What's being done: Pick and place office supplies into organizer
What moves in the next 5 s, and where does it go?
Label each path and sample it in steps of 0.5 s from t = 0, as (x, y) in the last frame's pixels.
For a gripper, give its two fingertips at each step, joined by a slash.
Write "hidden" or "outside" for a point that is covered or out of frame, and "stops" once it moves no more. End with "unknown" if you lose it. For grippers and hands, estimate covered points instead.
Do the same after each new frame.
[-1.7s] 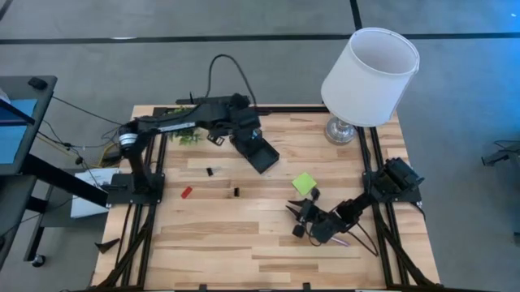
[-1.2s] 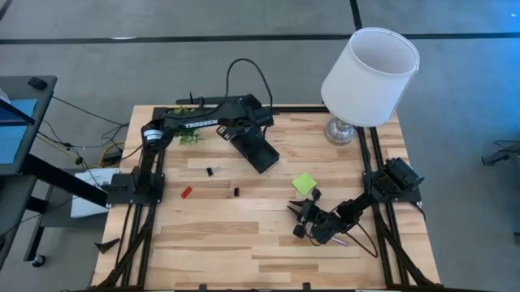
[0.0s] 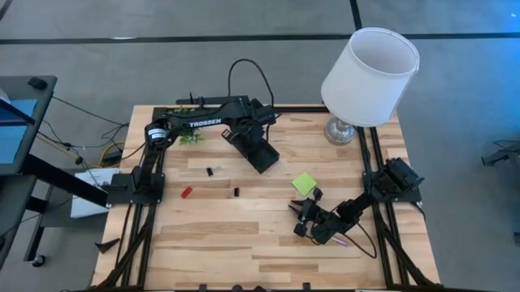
pink pen: (333, 238) (333, 238) (333, 238) hidden (333, 238) (332, 237) (333, 239) (336, 244) (331, 239) (316, 227) (300, 214)
robot's left gripper: (242, 120)/(241, 122) (245, 109)/(242, 114) (232, 112)/(230, 117) (223, 112)/(225, 119) (223, 160)/(223, 167) (211, 182)/(211, 189) stops
robot's right gripper: (288, 205)/(290, 201) (289, 205)/(290, 201) (288, 206)/(290, 202) (284, 218)/(286, 213) (311, 238)/(312, 233) (318, 236)/(319, 232) (320, 237)/(322, 233) (331, 247)/(332, 243) (319, 235)/(320, 233) (304, 219)/(305, 217) (283, 204)/(285, 201)

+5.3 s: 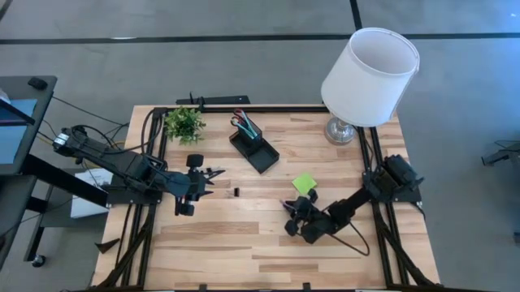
robot's left gripper: (214, 185)/(213, 191) (215, 185)/(214, 192) (215, 185)/(214, 192) (216, 183)/(215, 190) (248, 194)/(247, 200) (275, 202)/(272, 210) (287, 203)/(283, 213) (289, 200)/(285, 209) (290, 203)/(286, 213) (288, 204)/(286, 211) (286, 205)/(286, 206)
robot's right gripper: (283, 205)/(285, 202) (289, 210)/(291, 208) (293, 213)/(294, 211) (291, 211)/(293, 209) (290, 209)/(291, 208) (288, 208)/(289, 206) (287, 208)/(288, 206) (286, 207)/(287, 206) stops

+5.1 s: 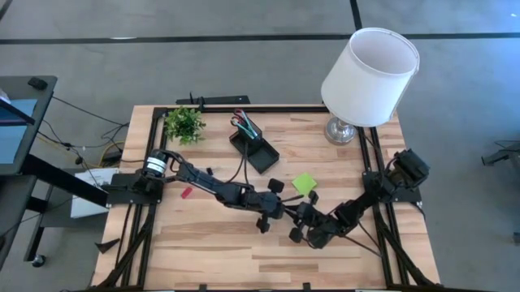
robot's left gripper: (286, 205)/(286, 206) (280, 199)/(280, 200) (259, 175)/(258, 176) (237, 119)/(237, 120) (226, 117)/(226, 117) (229, 123)/(229, 124) (238, 128)/(237, 129) (237, 124)/(236, 125) (237, 117)/(234, 120) (243, 122)/(241, 125) (232, 120)/(232, 124)
robot's right gripper: (283, 211)/(284, 208) (289, 224)/(290, 221) (302, 234)/(303, 230) (296, 227)/(297, 224) (290, 224)/(292, 221) (286, 211)/(288, 208) (285, 201)/(286, 199) (285, 200)/(286, 197) (285, 202)/(286, 200) (286, 210)/(288, 207) (288, 216)/(290, 213)

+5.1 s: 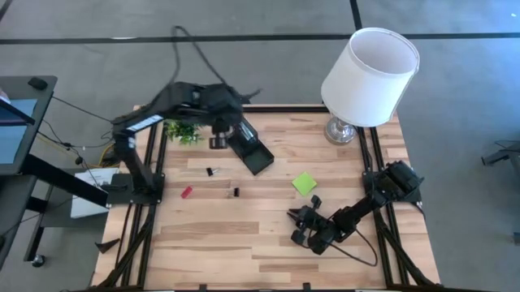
robot's left gripper: (229, 119)/(229, 122) (204, 134)/(204, 138) (224, 176)/(223, 179) (220, 181)/(220, 184) (211, 175)/(212, 178) (206, 170)/(209, 176) (205, 171)/(209, 179) (214, 163)/(219, 171) (212, 166)/(216, 175) (207, 168)/(211, 177) (212, 171)/(216, 179)
robot's right gripper: (288, 216)/(290, 214) (289, 220)/(291, 217) (288, 215)/(289, 213) (285, 210)/(287, 208) (285, 211)/(286, 208) (285, 210)/(286, 207) (284, 206)/(285, 204) (283, 199)/(285, 197) stops

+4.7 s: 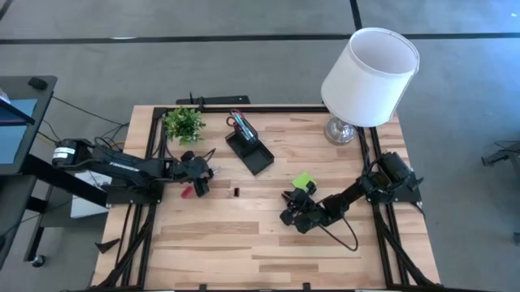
black binder clip: (211, 171) (213, 171) (214, 172) (219, 164) (227, 151) (232, 141) (233, 141) (232, 140) hidden hidden hidden
robot's left gripper: (208, 170)/(212, 178) (213, 172)/(217, 179) (210, 174)/(215, 182) (215, 172)/(218, 177) (227, 148)/(231, 153) (226, 142)/(230, 147) (227, 138)/(230, 143) (231, 142)/(235, 147) (234, 140)/(238, 145) stops
robot's right gripper: (282, 195)/(284, 193) (282, 195)/(284, 193) (282, 200)/(284, 198) (283, 205)/(284, 203) stops

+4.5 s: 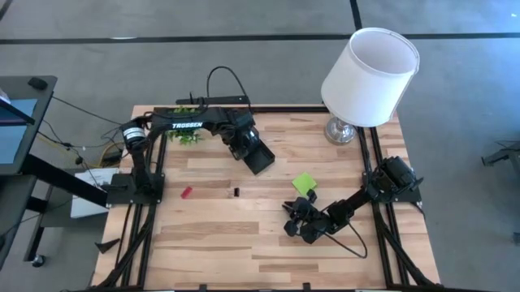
robot's left gripper: (234, 142)/(237, 147) (235, 140)/(238, 148) (237, 140)/(240, 149) (222, 143)/(226, 152) (207, 142)/(210, 153) (205, 166)/(206, 177) (216, 177)/(215, 188) (231, 179)/(230, 189) (238, 184)/(238, 194) stops
robot's right gripper: (283, 208)/(284, 206) (282, 206)/(284, 204) (282, 206)/(284, 203) (284, 207)/(285, 205) (286, 212)/(288, 210) (287, 213)/(288, 210) (284, 201)/(285, 198) (282, 194)/(284, 192) stops

